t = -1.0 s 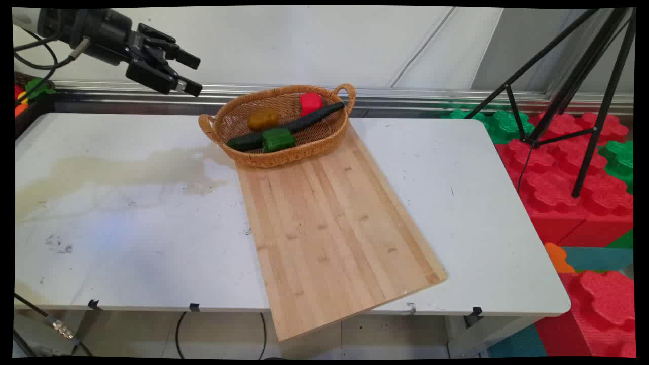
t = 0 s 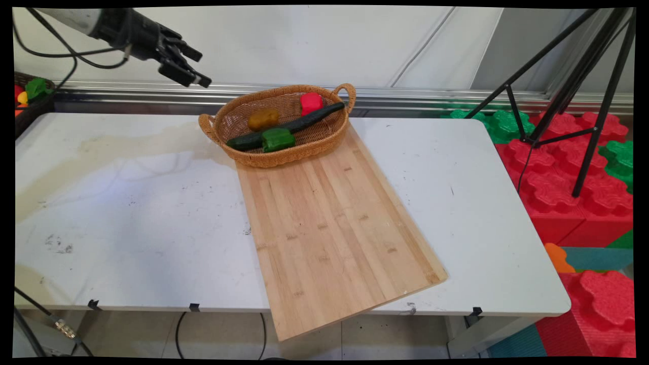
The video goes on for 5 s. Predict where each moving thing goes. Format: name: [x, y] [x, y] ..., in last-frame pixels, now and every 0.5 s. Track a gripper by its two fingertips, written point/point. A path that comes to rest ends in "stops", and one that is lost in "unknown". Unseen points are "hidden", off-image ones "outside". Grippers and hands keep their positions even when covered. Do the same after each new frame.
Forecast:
dark green cucumber: [285, 128] [285, 128] [285, 128] [285, 128] [285, 128] [285, 128] [285, 127] [284, 123] [279, 112] [268, 92] [257, 80]
black two-finger gripper: [209, 83]/[201, 57] [236, 90]/[229, 65] [266, 104]/[258, 80] [286, 116]/[279, 93] [292, 122]/[286, 99] [297, 128]/[293, 106] [299, 128]/[298, 114] [296, 122]/[298, 112] [289, 109]/[291, 100] [276, 88]/[279, 79] [262, 74]/[267, 66]

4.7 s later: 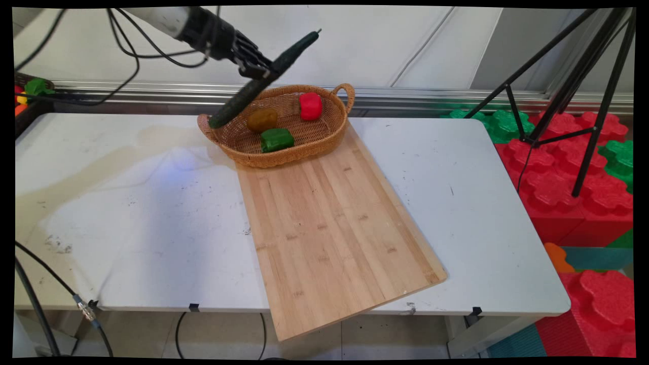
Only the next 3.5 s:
dark green cucumber: [263, 81] [251, 80] [240, 78] [236, 84] [260, 119] [284, 154] [303, 180] [312, 192]
black two-finger gripper: [269, 76]/[273, 68] [256, 73]/[262, 65] [243, 70]/[251, 61] [239, 75]/[248, 66] [268, 113]/[275, 103] [296, 150]/[301, 140] [319, 179]/[322, 169] [330, 192]/[333, 181]

